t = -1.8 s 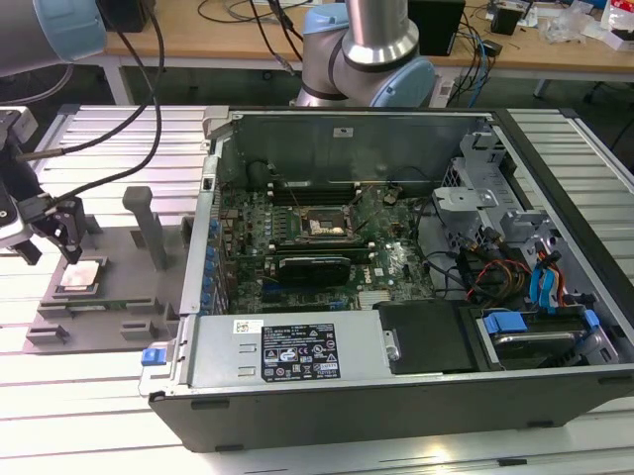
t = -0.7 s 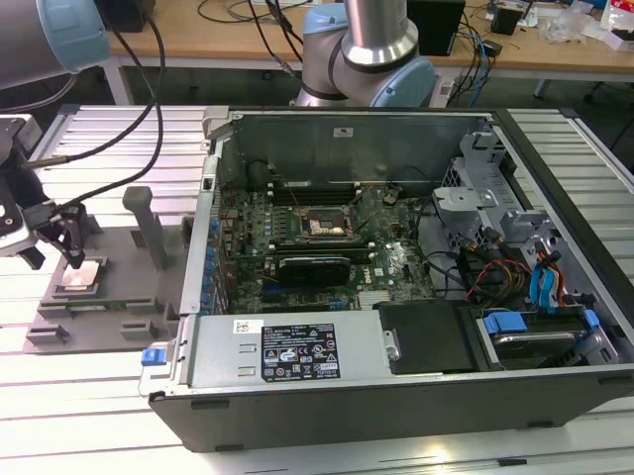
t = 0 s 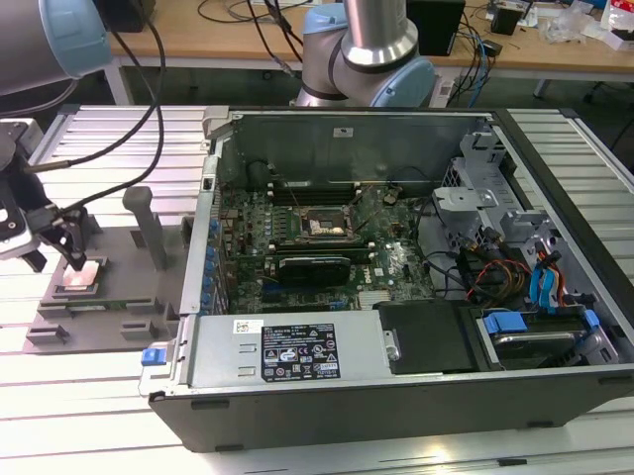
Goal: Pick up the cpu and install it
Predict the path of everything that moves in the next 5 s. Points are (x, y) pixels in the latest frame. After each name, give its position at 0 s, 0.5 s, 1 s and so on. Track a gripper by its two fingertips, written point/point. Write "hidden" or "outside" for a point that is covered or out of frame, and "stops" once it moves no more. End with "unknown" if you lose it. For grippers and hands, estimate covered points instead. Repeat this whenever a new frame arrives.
gripper: (84, 266)/(48, 268) (85, 267)/(49, 269) (86, 269)/(50, 270) (86, 270)/(51, 271) (88, 271)/(53, 273) (90, 273)/(55, 274) (98, 273)/(64, 274) (100, 273)/(65, 275) (102, 275)/(67, 276) stops

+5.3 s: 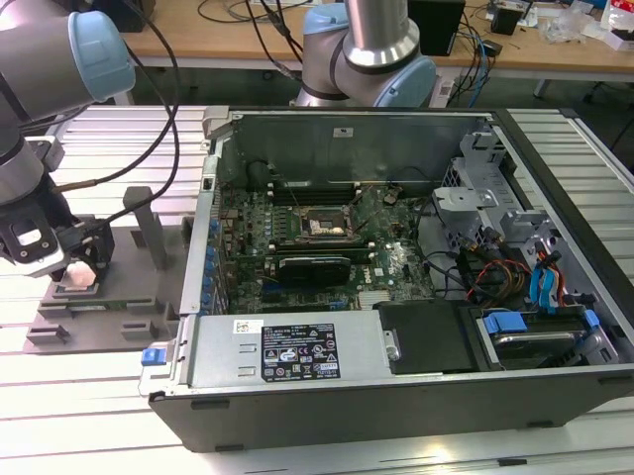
silver square CPU: (79, 275) (79, 275) (79, 275) (79, 275) (79, 275) (79, 275) (78, 273) (75, 269) (73, 266) (72, 264) (69, 261)
gripper: (107, 275)/(67, 277) (104, 275)/(71, 277) (104, 276)/(71, 277) (104, 276)/(72, 278) (104, 276)/(72, 278) (104, 276)/(72, 278) (103, 273)/(70, 275) (100, 270)/(67, 271) (99, 267)/(65, 268) (97, 264)/(63, 266) (96, 262)/(62, 264)

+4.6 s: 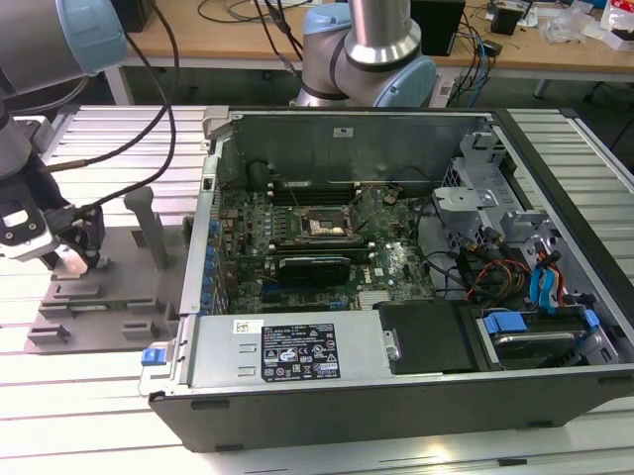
silver square CPU: (71, 263) (69, 261) (67, 258) (64, 255) (61, 251) (59, 248) (52, 241) (48, 236) (43, 229) (38, 222) (32, 214)
gripper: (97, 264)/(63, 265) (95, 261)/(61, 263) (93, 257)/(58, 259) (91, 255)/(56, 256) (89, 251)/(54, 253) (86, 247)/(51, 249) (83, 241)/(46, 243) (79, 235)/(42, 237) (75, 229)/(37, 230) (70, 221)/(31, 222) (66, 214)/(26, 216)

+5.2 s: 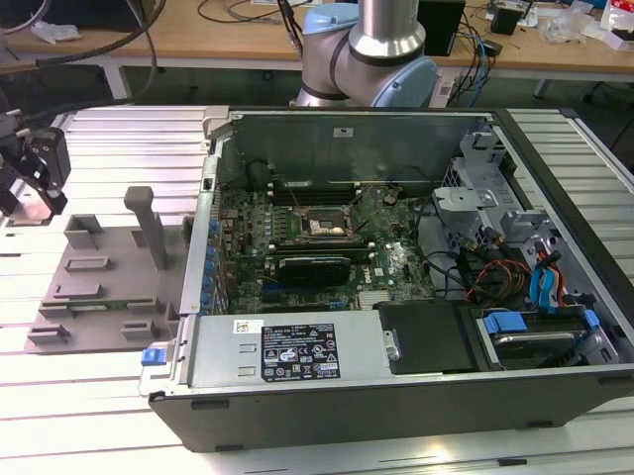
silver square CPU: (30, 211) (24, 202) (18, 193) (12, 184) (5, 175) (2, 162) (1, 157) hidden hidden hidden hidden
gripper: (64, 211)/(24, 212) (60, 204)/(19, 206) (53, 194)/(11, 196) (48, 186)/(5, 188) (42, 177)/outside (35, 167)/outside (28, 157)/outside (22, 147)/outside (20, 143)/outside (17, 139)/outside (14, 135)/outside

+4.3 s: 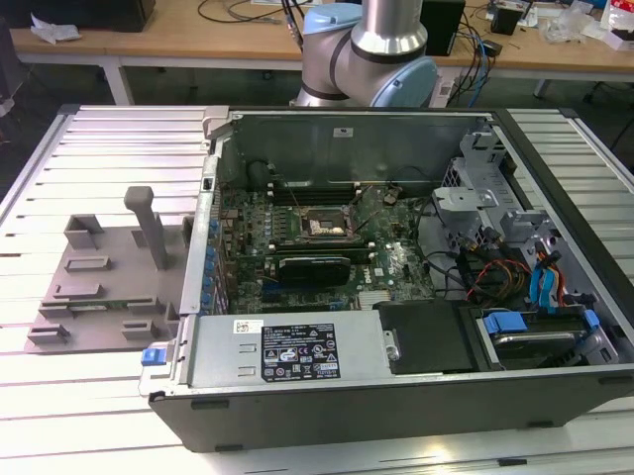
gripper: (19, 141)/outside (16, 137)/outside (13, 133)/outside (9, 128)/outside (2, 119)/outside outside outside outside outside outside outside

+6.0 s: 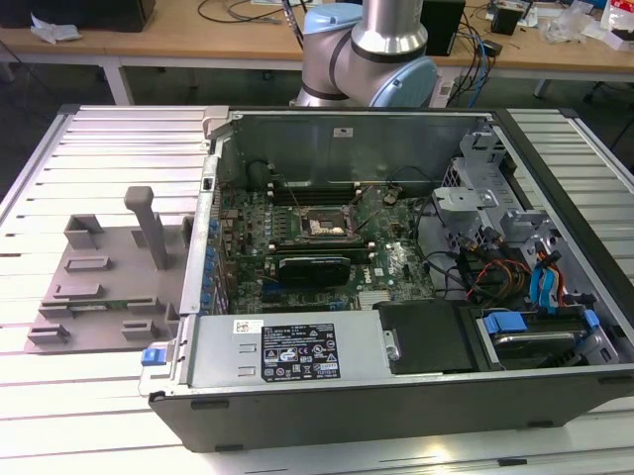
gripper: outside outside outside outside outside outside outside outside outside (14, 66)/outside (38, 83)/outside

